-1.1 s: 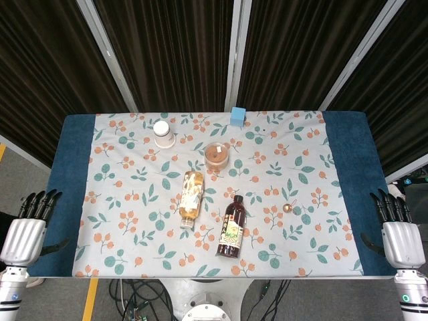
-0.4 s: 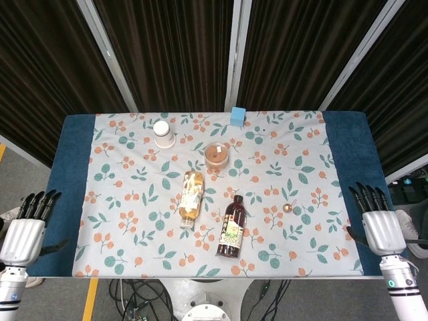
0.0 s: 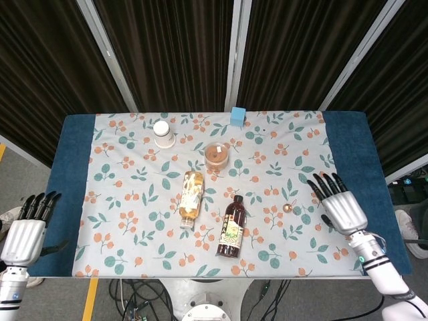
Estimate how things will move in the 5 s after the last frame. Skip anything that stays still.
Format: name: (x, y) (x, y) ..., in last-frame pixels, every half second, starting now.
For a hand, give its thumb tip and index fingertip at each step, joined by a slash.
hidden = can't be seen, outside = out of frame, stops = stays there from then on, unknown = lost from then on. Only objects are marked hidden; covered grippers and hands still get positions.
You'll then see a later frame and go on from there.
small gold bell: (288, 208) (288, 208) (288, 208) (288, 208) (288, 208) (287, 208) (287, 208) (287, 208) (287, 207) (287, 205) (299, 185)
right robot hand: (322, 215)/(308, 181) (299, 213)/(280, 185) (294, 209)/(284, 191) (293, 208)/(283, 192) (292, 207)/(283, 194) (290, 207)/(282, 194) (289, 206)/(282, 194) (288, 206)/(281, 195) (288, 206)/(281, 195) (289, 203)/(283, 193) (304, 185)/(302, 176)

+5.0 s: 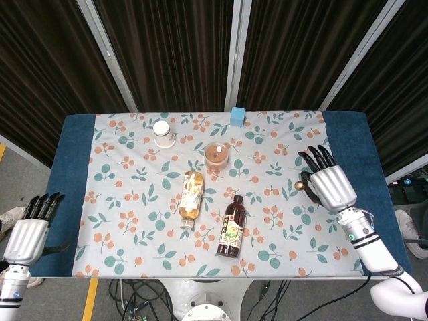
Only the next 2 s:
small gold bell: (299, 185) (319, 174) (308, 187) (297, 197) (290, 199)
right robot hand: (304, 185)/(302, 176) (322, 175)/(320, 167) (312, 186)/(309, 176) (298, 194)/(295, 185) (292, 196)/(288, 187)

